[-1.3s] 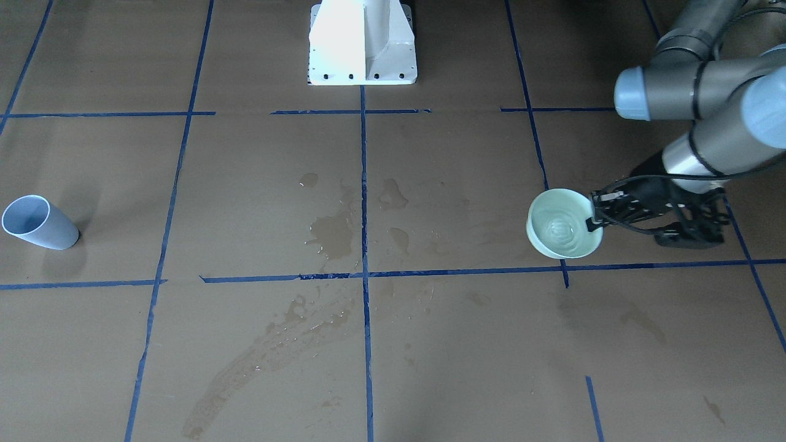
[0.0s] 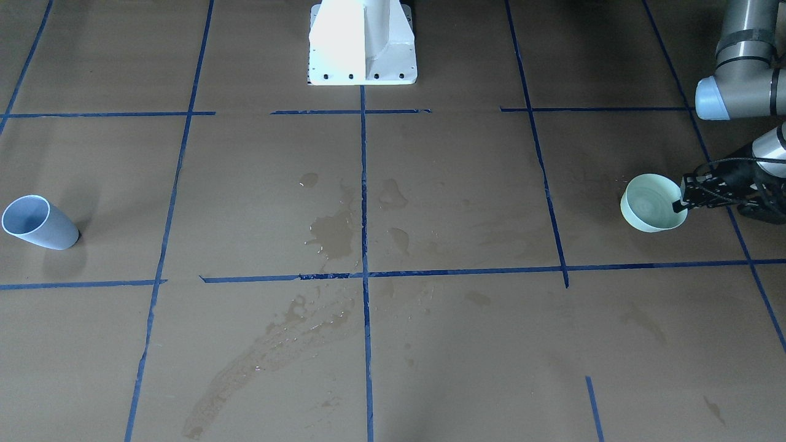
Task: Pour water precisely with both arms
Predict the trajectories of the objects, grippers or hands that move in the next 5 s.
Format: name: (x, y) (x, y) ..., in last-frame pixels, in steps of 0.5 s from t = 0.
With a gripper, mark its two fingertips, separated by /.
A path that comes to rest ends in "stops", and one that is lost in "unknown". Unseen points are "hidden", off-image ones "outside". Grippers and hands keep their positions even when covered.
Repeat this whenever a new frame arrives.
robot's left gripper: (675, 210)/(674, 209) (678, 213)/(677, 213) (669, 210)/(668, 210) (664, 209)/(662, 208) (671, 211)/(654, 207) (697, 218)/(659, 208) (782, 209)/(736, 197) outside outside outside outside

